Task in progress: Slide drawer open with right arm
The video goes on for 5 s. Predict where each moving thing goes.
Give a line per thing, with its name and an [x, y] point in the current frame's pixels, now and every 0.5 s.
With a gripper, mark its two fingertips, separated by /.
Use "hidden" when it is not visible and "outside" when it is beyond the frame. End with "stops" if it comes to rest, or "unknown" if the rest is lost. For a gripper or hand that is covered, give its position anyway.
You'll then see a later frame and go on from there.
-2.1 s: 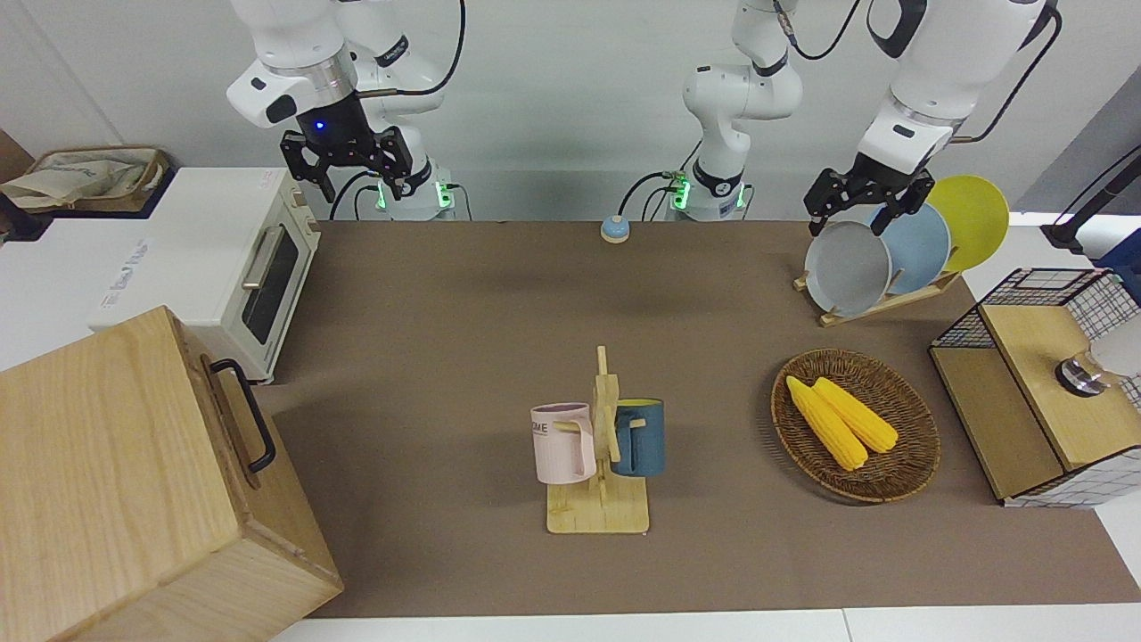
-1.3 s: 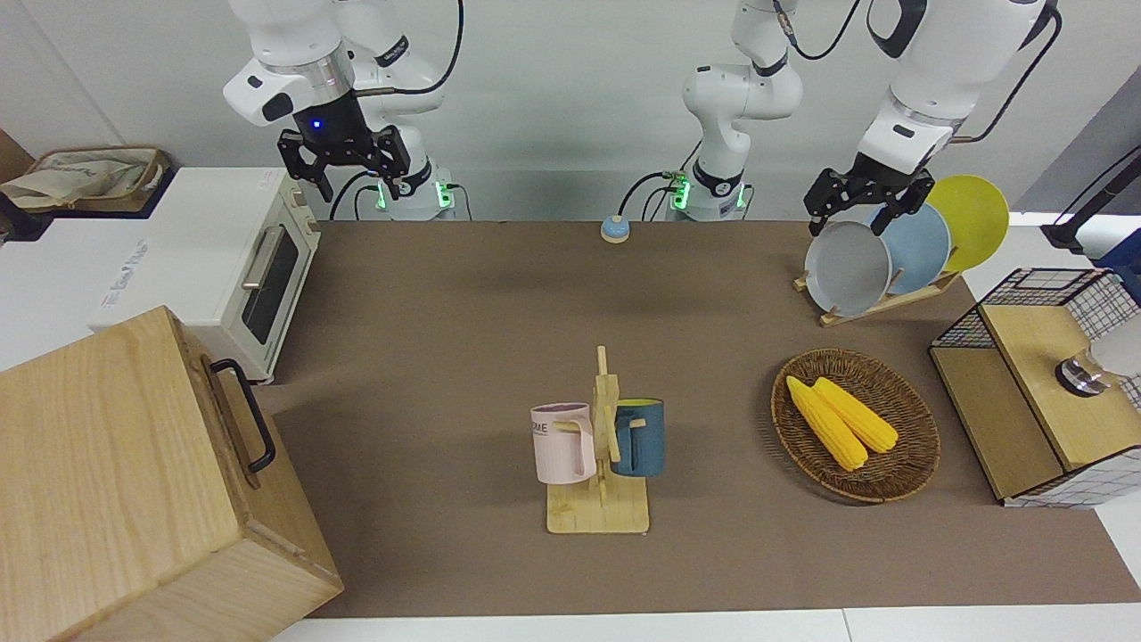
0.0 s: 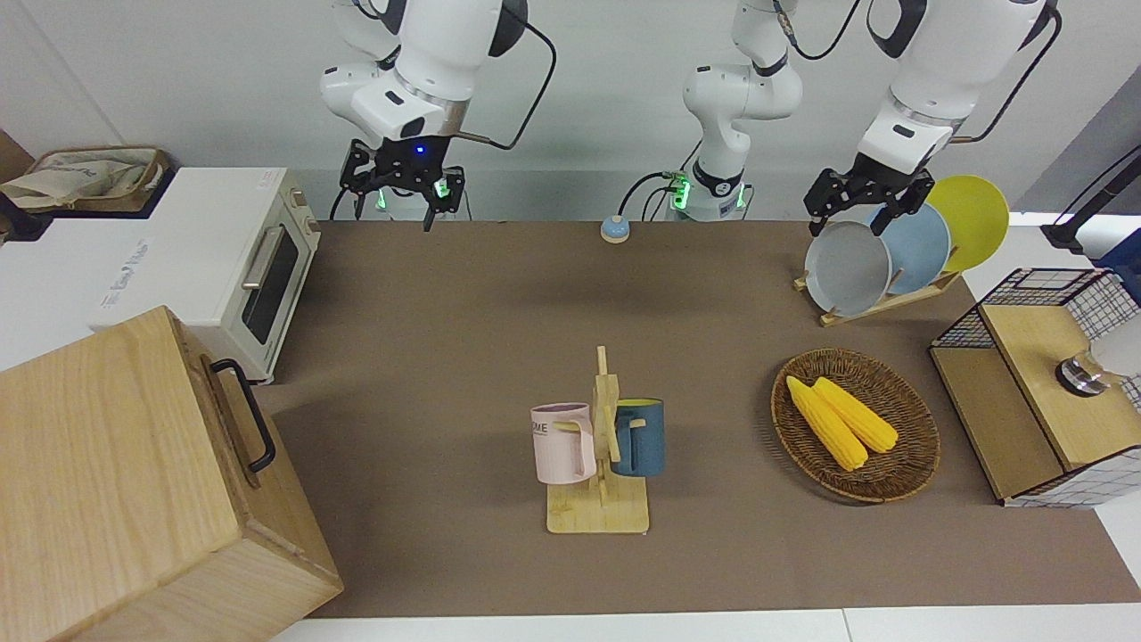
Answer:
robot's right gripper: [360, 213]/[423, 226] [358, 237]/[414, 257] [369, 274]/[409, 302] [375, 294]/[403, 325] [369, 311]/[390, 342] [334, 329]/[355, 360] [301, 354]/[325, 382] [270, 371]/[297, 398] [239, 388]/[265, 412] [229, 397]/[250, 416] [232, 407]/[239, 412]

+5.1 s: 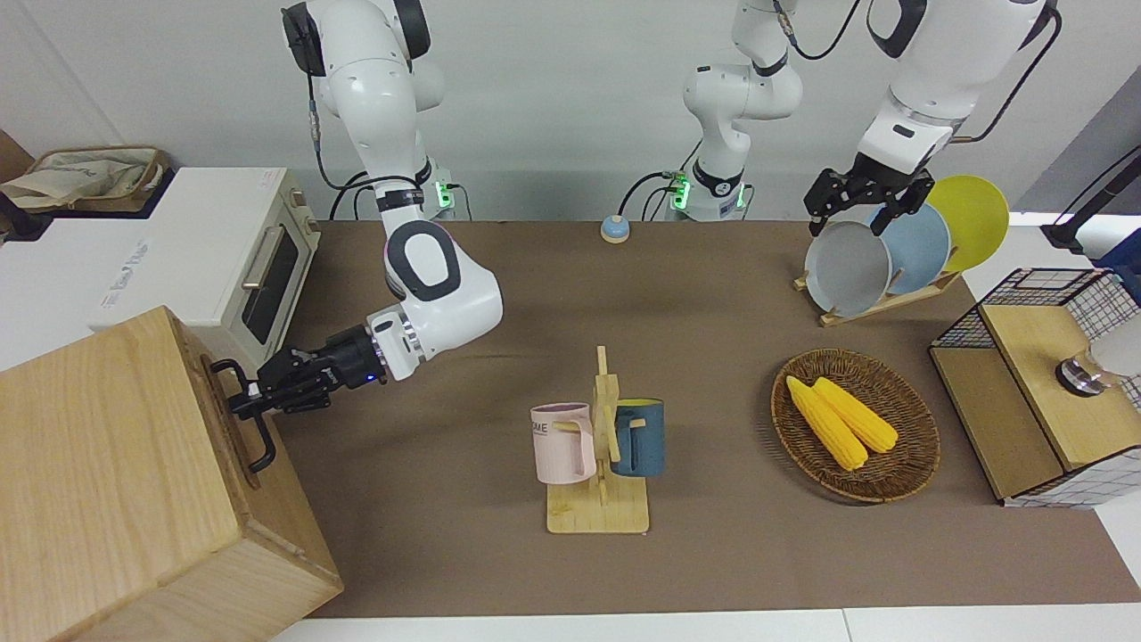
wooden drawer with black handle: [135, 498] [141, 494] [168, 480] [207, 458] [246, 436] [290, 411] [313, 399] [323, 395] stops
small green box: hidden hidden hidden [237, 413] [278, 390] [324, 366] [348, 353] [359, 348] stops
robot's right gripper: [232, 407]/[238, 412] [235, 406]/[241, 411] [265, 391]/[270, 397] [305, 371]/[309, 377] [348, 348]/[353, 354] [394, 323]/[398, 329] [420, 308]/[424, 314] [430, 304]/[434, 310] [431, 299]/[436, 308] [428, 276]/[445, 309] [453, 271]/[470, 302]

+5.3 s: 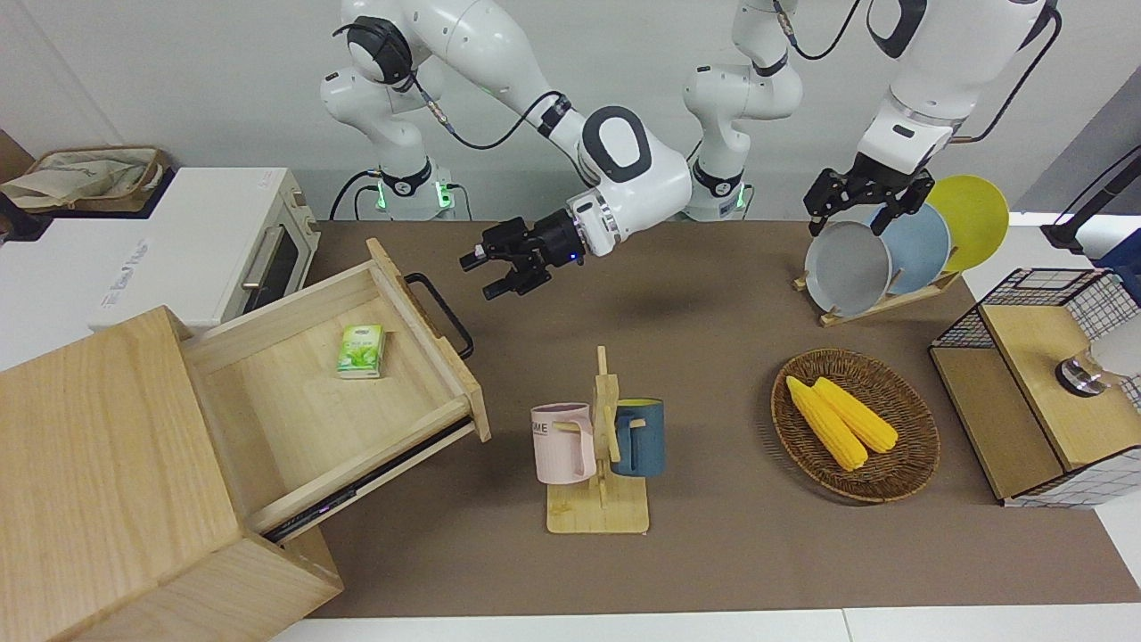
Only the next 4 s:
robot's right gripper: [464, 265]/[485, 292] [466, 243]/[508, 263] [414, 229]/[473, 241] [345, 212]/[414, 213] [311, 206]/[378, 206] [299, 199]/[366, 199] [297, 197]/[364, 197] [300, 194]/[367, 192] [290, 194]/[355, 191]

